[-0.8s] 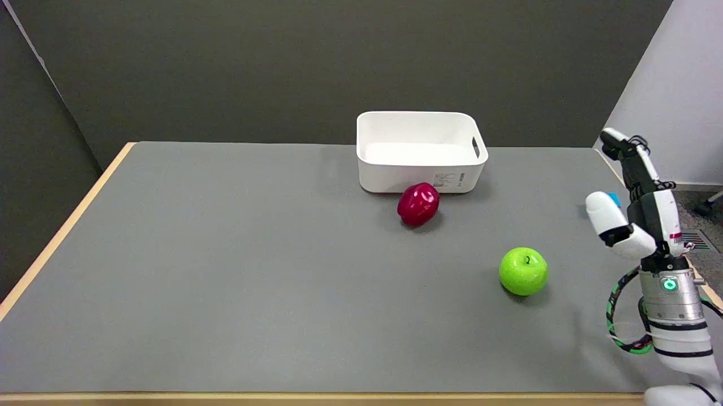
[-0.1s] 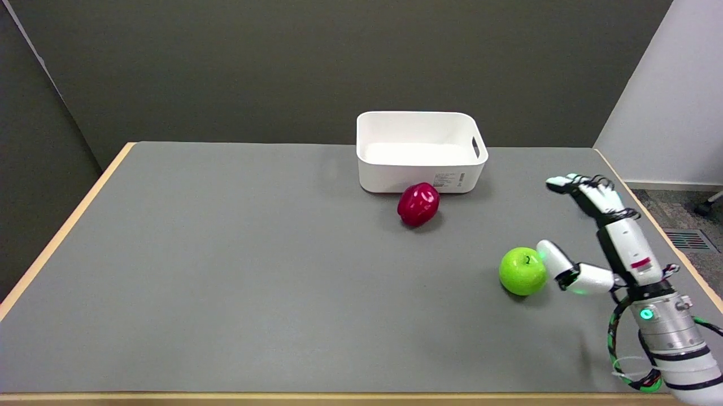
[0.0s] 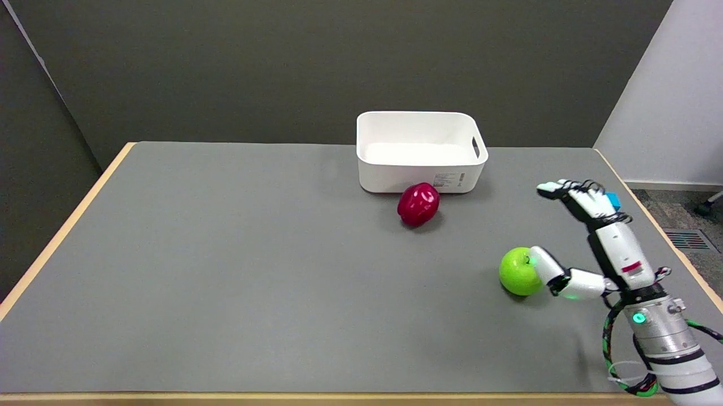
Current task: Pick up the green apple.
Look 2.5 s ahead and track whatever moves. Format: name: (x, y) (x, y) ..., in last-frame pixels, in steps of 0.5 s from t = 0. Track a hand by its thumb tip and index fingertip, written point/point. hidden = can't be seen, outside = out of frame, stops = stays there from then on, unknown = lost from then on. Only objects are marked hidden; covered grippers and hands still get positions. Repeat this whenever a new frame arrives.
five-fingered robot hand: (534, 251)/(540, 189) (500, 281)/(505, 220) (498, 293)/(500, 233) (503, 292)/(503, 237) (505, 294)/(506, 243) (495, 306)/(509, 256)

